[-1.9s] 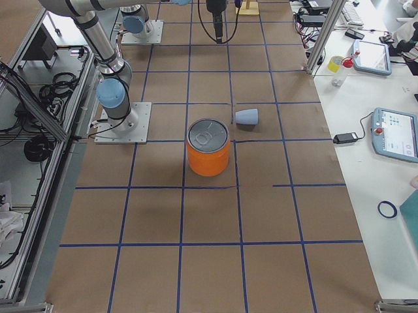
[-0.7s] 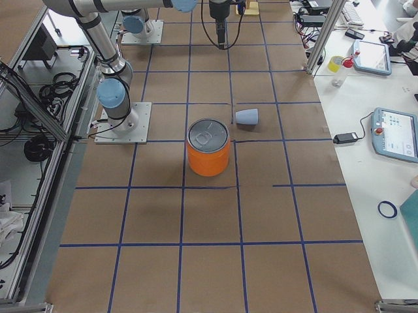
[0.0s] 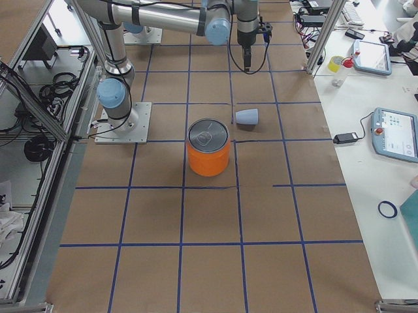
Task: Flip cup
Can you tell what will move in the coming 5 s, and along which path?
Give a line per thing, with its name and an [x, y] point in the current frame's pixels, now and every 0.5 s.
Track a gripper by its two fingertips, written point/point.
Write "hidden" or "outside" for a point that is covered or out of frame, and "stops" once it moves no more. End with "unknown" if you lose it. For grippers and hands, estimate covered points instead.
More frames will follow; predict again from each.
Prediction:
light blue cup: [247, 117] [247, 117] [247, 117] [247, 117] [246, 117] [246, 117] [241, 99] [236, 75] [233, 60] stops
left gripper: [247, 71]/[246, 65] [258, 101]/[256, 94] [258, 112]/[257, 103] [258, 120]/[256, 111] [256, 123]/[254, 114] [254, 123]/[252, 115] [249, 103]/[246, 95] [244, 77]/[239, 71] [240, 59]/[233, 54] [239, 59]/[232, 55] [239, 58]/[230, 56]

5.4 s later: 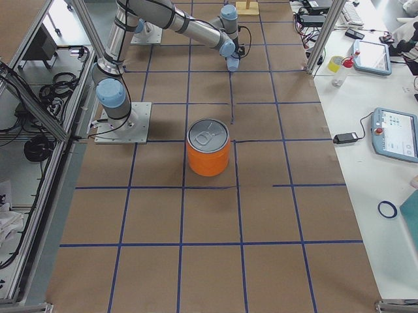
light blue cup: [233, 61] [233, 59] [234, 58] [234, 57] [234, 57] [234, 57] [234, 57] [234, 56] [233, 56] [236, 50] [242, 38]
left gripper: [238, 58]/[229, 57] [240, 56]/[229, 54] [242, 53]/[228, 51] [240, 50]/[225, 46] [233, 45]/[219, 39] [227, 43]/[216, 35] [226, 49]/[221, 40] [226, 52]/[224, 44] stops
right gripper: outside outside outside outside outside outside outside [239, 50]/[234, 47] [238, 52]/[234, 50] [240, 48]/[237, 46] [245, 37]/[243, 35]

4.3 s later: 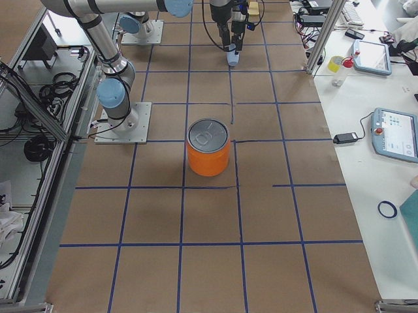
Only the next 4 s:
light blue cup: [233, 55] [239, 44] [245, 32] [248, 26] stops
right gripper: [238, 53]/[234, 51] [243, 43]/[240, 40] [248, 32]/[246, 30] [250, 27]/[248, 24] [249, 25]/[247, 23] [249, 23]/[246, 22] [248, 21]/[244, 19] [248, 18]/[243, 17] [249, 10]/[244, 7]

